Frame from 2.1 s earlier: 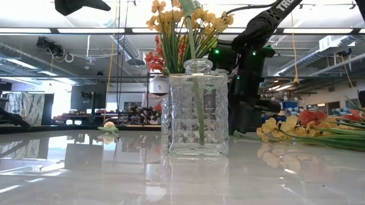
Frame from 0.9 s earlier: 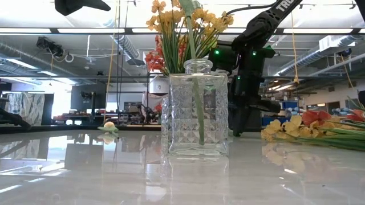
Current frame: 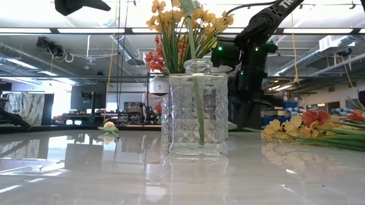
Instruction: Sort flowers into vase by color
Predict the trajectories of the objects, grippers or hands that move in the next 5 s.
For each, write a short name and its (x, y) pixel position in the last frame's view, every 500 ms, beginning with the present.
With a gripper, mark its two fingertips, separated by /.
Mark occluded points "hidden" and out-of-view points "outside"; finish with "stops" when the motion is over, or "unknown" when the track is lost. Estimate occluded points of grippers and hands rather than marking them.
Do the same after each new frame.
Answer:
peach rose with green stem: (236, 128) (239, 110) (242, 83) (249, 43) hidden hidden hidden hidden hidden (224, 5) (231, 17)
robot's right gripper: (241, 128)/(241, 128) (244, 112)/(244, 113) (249, 85)/(249, 85) (257, 42)/(257, 42) outside outside outside outside outside outside outside

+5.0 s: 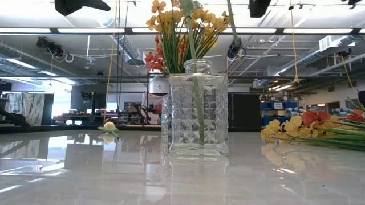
square cut-glass vase: (198, 110) (198, 110) (198, 110) (198, 110) (201, 110) (206, 110) (211, 110) stops
peach rose with green stem: (232, 17) (217, 20) (207, 23) (204, 27) (206, 30) (209, 33) (212, 36) (210, 38) (208, 41) (207, 53) (206, 61)
pale rose with leafy stem: (193, 61) (193, 61) (193, 61) (193, 61) (195, 61) (199, 61) (202, 61) stops

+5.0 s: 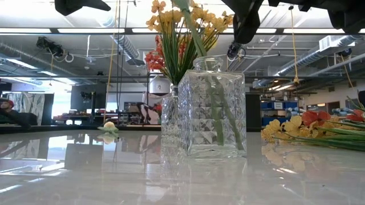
robot's left gripper: (110, 8)/outside (110, 8)/outside (110, 8)/outside (110, 8)/outside (110, 8)/outside (112, 7)/outside (115, 2)/outside outside outside outside (129, 22)/(141, 3)
robot's right gripper: outside outside outside outside outside outside outside/(284, 8) outside outside stops

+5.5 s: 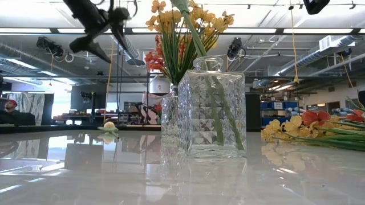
peach rosebud with green stem: (109, 129) (109, 129) (109, 129) (109, 129) (109, 129) (109, 129) (109, 129) (110, 129) (110, 130) (111, 129) (111, 120)
robot's left gripper: (111, 62)/(127, 51) (104, 91)/(124, 86) (102, 109)/(124, 106) (101, 121)/(123, 120) (103, 127)/(126, 126) (99, 127)/(121, 127) (99, 133)/(122, 132) (105, 133)/(117, 132) (108, 133)/(115, 133) (110, 133)/(113, 133) (111, 128)/(113, 128)

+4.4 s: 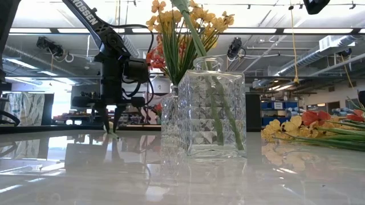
peach rosebud with green stem: (111, 130) (111, 122) (112, 113) (112, 98) (112, 58) (112, 18) hidden hidden hidden hidden hidden
robot's left gripper: (110, 133)/(113, 133) (111, 130)/(113, 129) (112, 121)/(114, 120) (113, 102)/(114, 102) (113, 67)/(114, 66) (114, 25)/(115, 24) outside outside outside outside outside

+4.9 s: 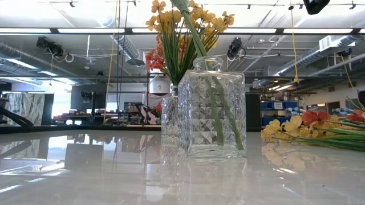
square cut-glass vase: (212, 110) (212, 110) (212, 110) (212, 110) (212, 110) (217, 110) (225, 110) (233, 109) (241, 109) (252, 109) (252, 109)
peach rose with green stem: (206, 61) (206, 61) (206, 61) (206, 61) (205, 61) (209, 60) (215, 58) (222, 57) (230, 55) (237, 54) (237, 54)
peach rosebud with green stem: hidden hidden hidden (195, 15) (200, 21) (205, 25) (211, 28) (217, 30) (224, 33) (232, 34) (232, 34)
pale rose with leafy stem: (203, 61) (203, 61) (203, 61) (203, 61) (203, 61) (207, 61) (214, 61) (221, 60) (230, 60) (238, 59) (238, 59)

